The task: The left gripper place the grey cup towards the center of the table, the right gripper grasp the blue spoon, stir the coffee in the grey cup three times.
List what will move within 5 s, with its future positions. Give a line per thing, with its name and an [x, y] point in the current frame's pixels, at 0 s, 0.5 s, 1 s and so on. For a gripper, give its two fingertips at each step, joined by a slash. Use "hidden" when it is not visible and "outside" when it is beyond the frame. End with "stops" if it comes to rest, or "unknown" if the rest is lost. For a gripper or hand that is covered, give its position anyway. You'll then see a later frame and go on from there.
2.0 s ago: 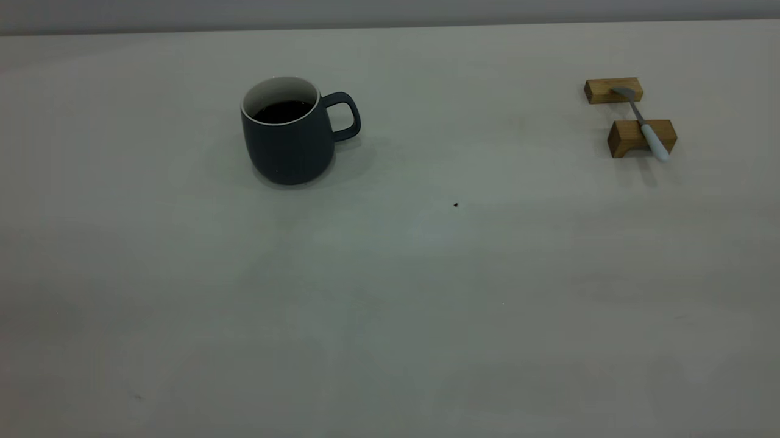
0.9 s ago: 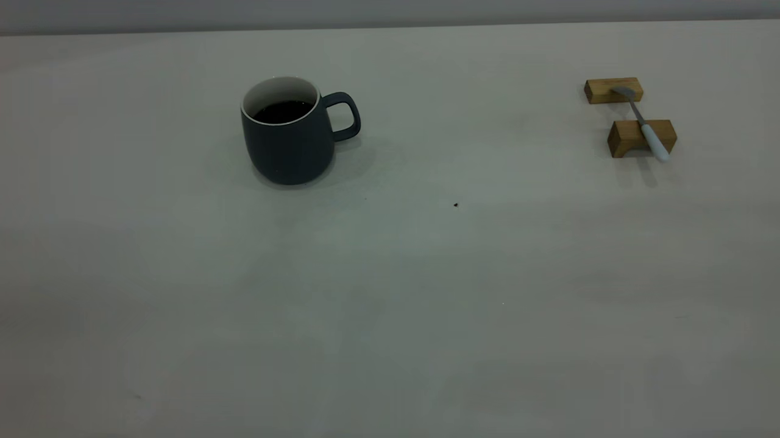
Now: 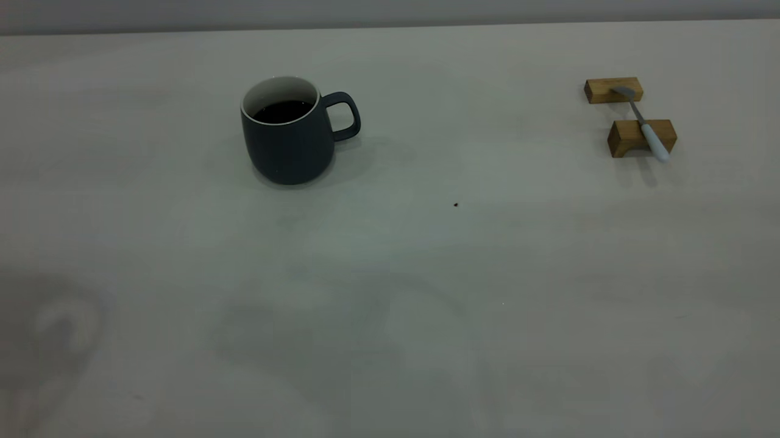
dark grey cup: [294, 130] [294, 130] [294, 130] [314, 128] [388, 129] [449, 133] [467, 137] stops
robot's left gripper: outside [29, 47]/[75, 62] [182, 89]/[195, 120] [261, 108]/[258, 146] [339, 113]/[338, 152] [399, 111]/[401, 153] [417, 111]/[421, 153] [269, 23]/[287, 48] outside outside outside

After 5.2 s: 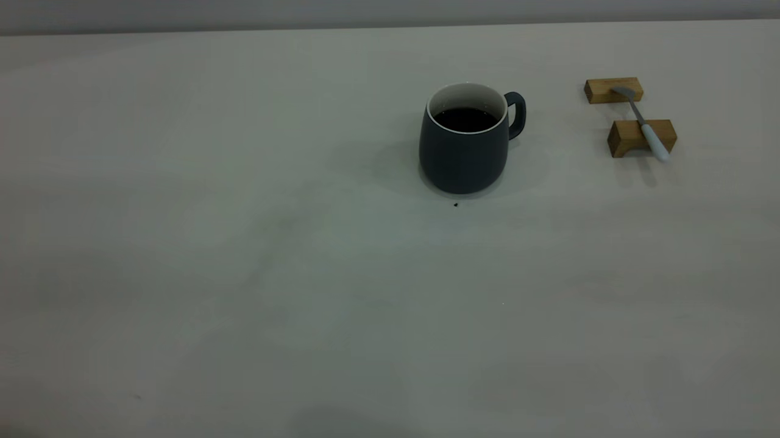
blue-handled spoon: [643, 123] [643, 123] [643, 123] [643, 123] [643, 123] [643, 123] [643, 123] [643, 123] [643, 123] [645, 125] [591, 75]
robot's right gripper: outside outside outside outside outside outside [680, 104]/[729, 104] [645, 132]/[692, 127] [631, 152]/[679, 148] [629, 165]/[668, 161] [653, 152]/[664, 151]

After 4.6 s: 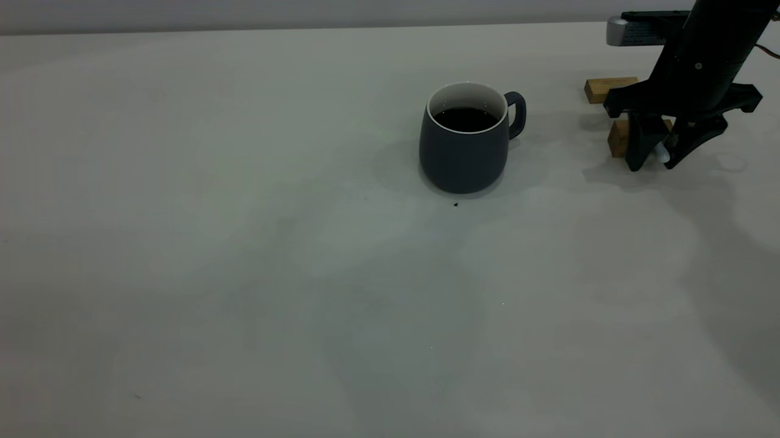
blue-handled spoon: [645, 125] [584, 68] [526, 16] [503, 12] [479, 8] [464, 35] [453, 76] [449, 82] [463, 98] [466, 84] [461, 88]
robot's right gripper: [632, 165]/[666, 162] [656, 135]/[667, 134] [499, 25]/[508, 33] outside outside outside [431, 52]/[431, 59] [424, 39]/[423, 47] [442, 77]/[444, 86] [430, 36]/[429, 45] [453, 68]/[454, 77]

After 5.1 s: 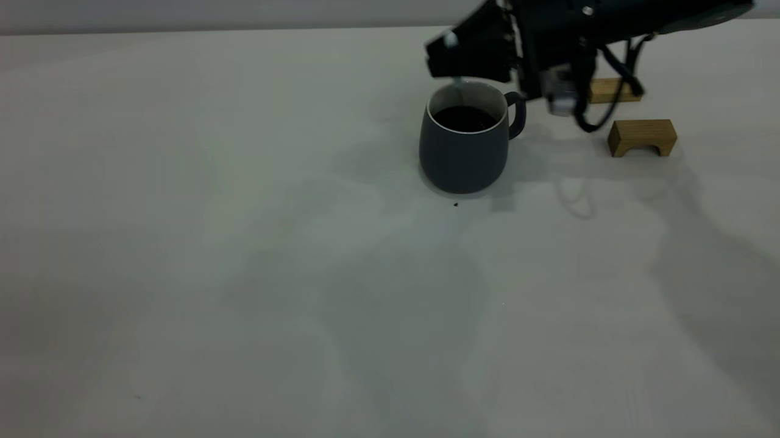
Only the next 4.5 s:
blue-handled spoon: [459, 90] [459, 78] [487, 90] [486, 97] [446, 118] stops
robot's right gripper: [434, 59]/[435, 68] [435, 40]/[434, 49] [462, 61]/[463, 70] [469, 55]/[473, 79] outside/[496, 21] outside outside outside outside outside

